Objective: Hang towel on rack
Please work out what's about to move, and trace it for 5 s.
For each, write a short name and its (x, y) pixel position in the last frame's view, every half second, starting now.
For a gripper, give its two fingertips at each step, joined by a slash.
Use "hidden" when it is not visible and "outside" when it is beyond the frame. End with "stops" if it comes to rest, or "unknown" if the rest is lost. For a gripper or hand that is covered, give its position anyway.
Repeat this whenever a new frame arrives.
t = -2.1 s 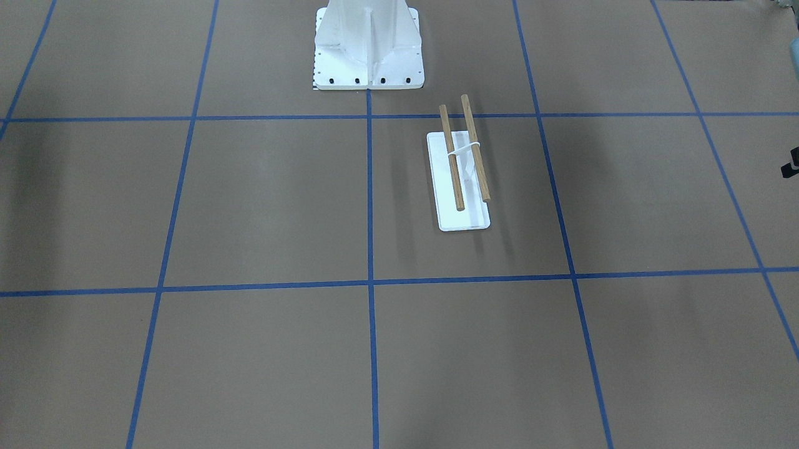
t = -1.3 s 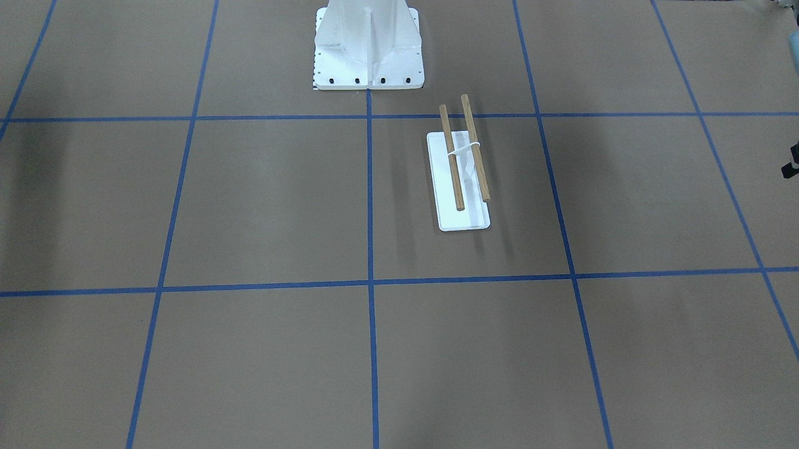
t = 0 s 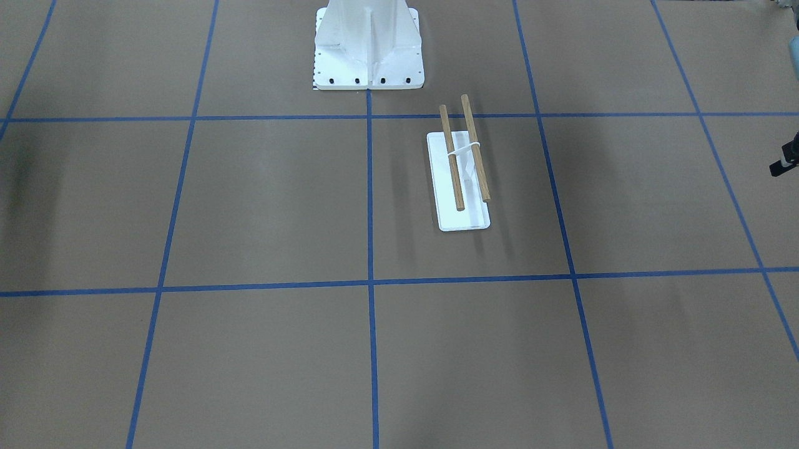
blue towel: hidden hidden hidden hidden hidden hidden hidden hidden hidden (11, 325) (136, 259)
robot's left gripper: outside/(772, 173) outside/(773, 176) outside/(774, 181) outside/(774, 182) outside/(774, 183) outside/(774, 183) outside/(774, 183) outside/(774, 183) outside/(764, 194) (751, 217)/(706, 211) (660, 212)/(623, 217)
robot's right gripper: outside outside outside outside outside outside outside outside outside outside (91, 227)/(90, 228)

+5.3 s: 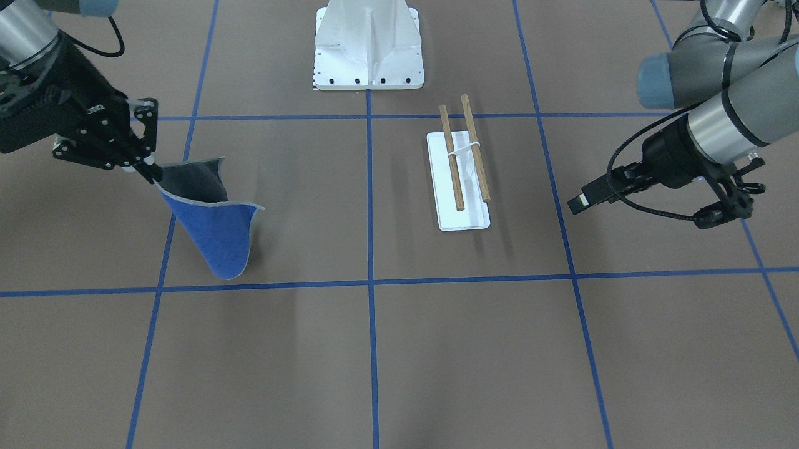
blue towel: (213, 218) (259, 211) (305, 203) (333, 197) (343, 191) (354, 185) (361, 181) (364, 180) (368, 178) (378, 172) (388, 164)
robot's left gripper: (607, 200)/(574, 208) (555, 186)/(527, 203) (476, 167)/(454, 193) (429, 155)/(414, 187) (400, 143)/(391, 176) (388, 142)/(379, 174) (379, 136)/(369, 166) (368, 149)/(364, 160) (370, 153)/(370, 153) (373, 151)/(373, 152) (391, 135)/(390, 135)
robot's right gripper: (159, 179)/(158, 179) (240, 149)/(239, 149) (291, 134)/(290, 134) (320, 127)/(319, 127) (332, 126)/(332, 126) (346, 116)/(345, 117) (356, 110)/(355, 110) (358, 109)/(357, 109) (358, 108)/(356, 109) (372, 95)/(331, 110) (336, 79)/(280, 100)

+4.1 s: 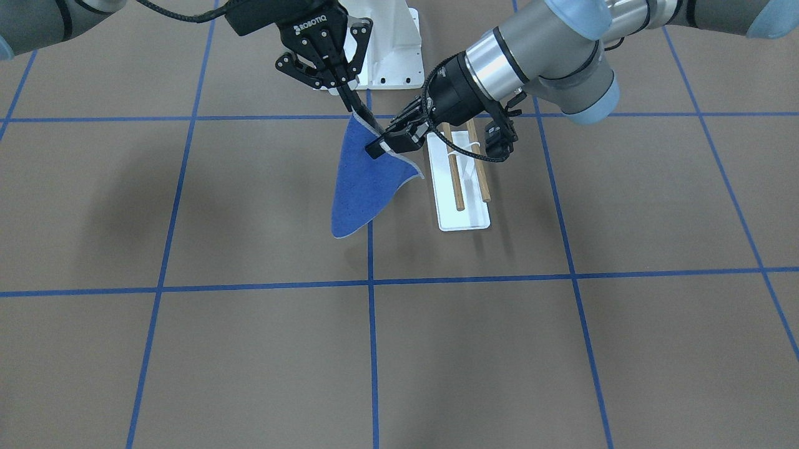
blue towel: (368, 178) (379, 171) (389, 163) (397, 159) (404, 157) (432, 161) (452, 165) (462, 169) (466, 171) stops
robot's left gripper: (370, 152)/(370, 153) (373, 151)/(373, 151) (392, 132)/(391, 132) (393, 112)/(393, 111) (412, 116)/(411, 116) (448, 122)/(448, 122) (489, 131)/(488, 131) (509, 138)/(508, 138) (522, 149)/(521, 150) (529, 158)/(527, 159) (547, 166)/(539, 172)
robot's right gripper: (359, 108)/(355, 109) (373, 91)/(326, 109) (333, 79)/(277, 100) (315, 87)/(260, 105) (306, 93)/(250, 110) (293, 99)/(237, 114) (260, 114)/(202, 127) (245, 121)/(187, 133) (241, 123)/(183, 134) (231, 128)/(172, 138) (223, 132)/(164, 141)

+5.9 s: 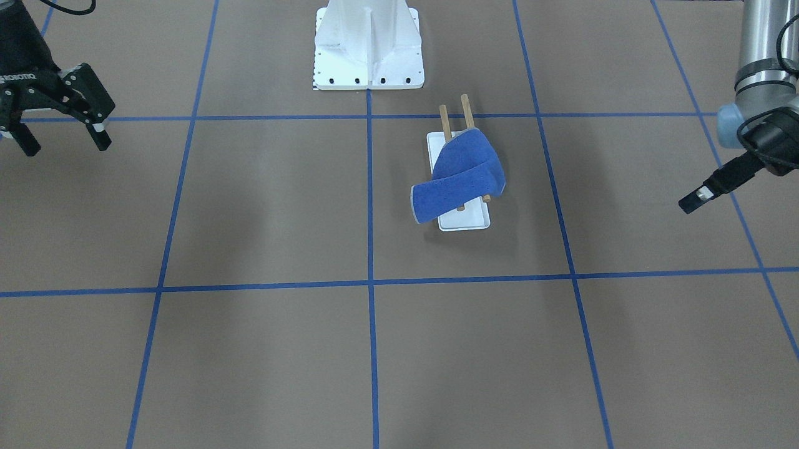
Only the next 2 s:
robot's left gripper: (678, 210)/(678, 208) (783, 228)/(764, 214) outside outside outside
robot's right gripper: (106, 148)/(41, 153) (30, 146)/outside outside outside outside

